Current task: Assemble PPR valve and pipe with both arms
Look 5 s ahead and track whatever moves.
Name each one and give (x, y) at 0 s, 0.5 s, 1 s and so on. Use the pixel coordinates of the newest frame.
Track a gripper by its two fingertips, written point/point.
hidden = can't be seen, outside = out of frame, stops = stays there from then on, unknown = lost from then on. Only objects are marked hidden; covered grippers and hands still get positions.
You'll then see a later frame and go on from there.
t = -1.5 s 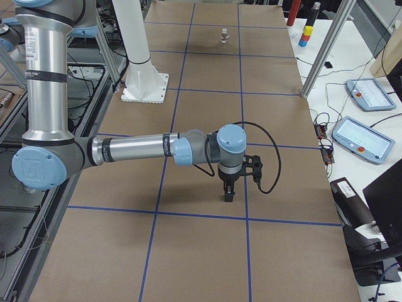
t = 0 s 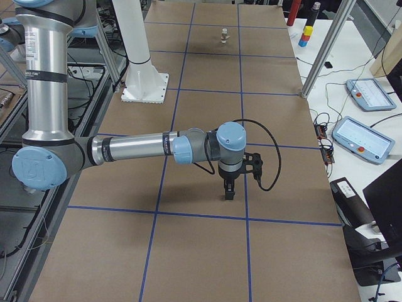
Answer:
white PPR valve with metal handle: (224, 36) (224, 36) (224, 36) (224, 36) (224, 36) (223, 35) (224, 40) (226, 55) (227, 70) (228, 80) (226, 83)
robot's left gripper: (236, 1)/(233, 6) (235, 17)/(232, 22) (229, 28)/(227, 34) (227, 31)/(225, 37) (226, 32)/(224, 38) (224, 35)/(223, 38) (225, 35)/(225, 38) (222, 55)/(222, 59) (228, 71)/(229, 75) (226, 79)/(227, 83) (225, 82)/(225, 86)

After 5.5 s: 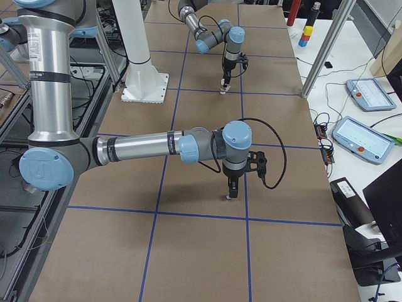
small metal pipe fitting: (231, 196) (231, 196) (231, 196) (231, 196) (231, 196) (231, 196) (231, 196) (231, 196) (239, 184) (246, 166) (237, 113)
robot's left gripper: (225, 81)/(225, 88) (229, 67)/(230, 76) (234, 34)/(232, 41) (236, 23)/(233, 31) (235, 23)/(233, 31) (235, 24)/(233, 31) (235, 24)/(233, 31) (235, 23)/(233, 31) (235, 24)/(233, 31) (236, 20)/(233, 27) (242, 9)/(237, 16)
robot's right gripper: (231, 173)/(232, 194) (233, 169)/(234, 189) (232, 169)/(233, 188) (234, 177)/(238, 195) (233, 177)/(238, 195) (232, 183)/(237, 200) (231, 187)/(236, 201) (231, 190)/(235, 200) (233, 192)/(234, 197) (251, 164)/(252, 169) (250, 98)/(250, 102)

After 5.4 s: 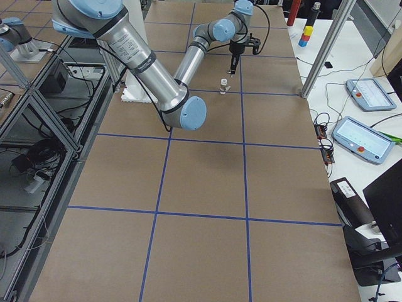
small metal pipe fitting: (231, 72) (228, 71) (225, 71) (225, 73) (225, 75) (224, 76) stops
robot's right gripper: (234, 72)/(233, 75) (228, 66)/(227, 68) (228, 70)/(227, 73) (228, 73)/(227, 75) (228, 74)/(227, 77) (227, 75)/(226, 78) (226, 77)/(225, 79) (226, 77)/(225, 79) (225, 77)/(225, 80) (225, 79)/(224, 81) (227, 75)/(224, 83)

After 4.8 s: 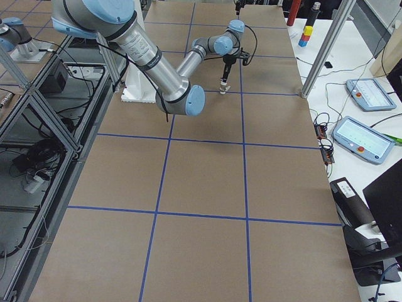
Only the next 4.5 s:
robot's left gripper: (242, 10)/(238, 17) (242, 10)/(238, 17) (243, 8)/(239, 15) (242, 1)/(238, 7) outside/(237, 5) outside outside stops
robot's right gripper: (226, 76)/(224, 82) (232, 71)/(229, 80) (240, 81)/(238, 92) (246, 113)/(249, 126) (243, 139)/(246, 155) (232, 162)/(234, 181) (224, 176)/(224, 196) (219, 181)/(216, 203) stops

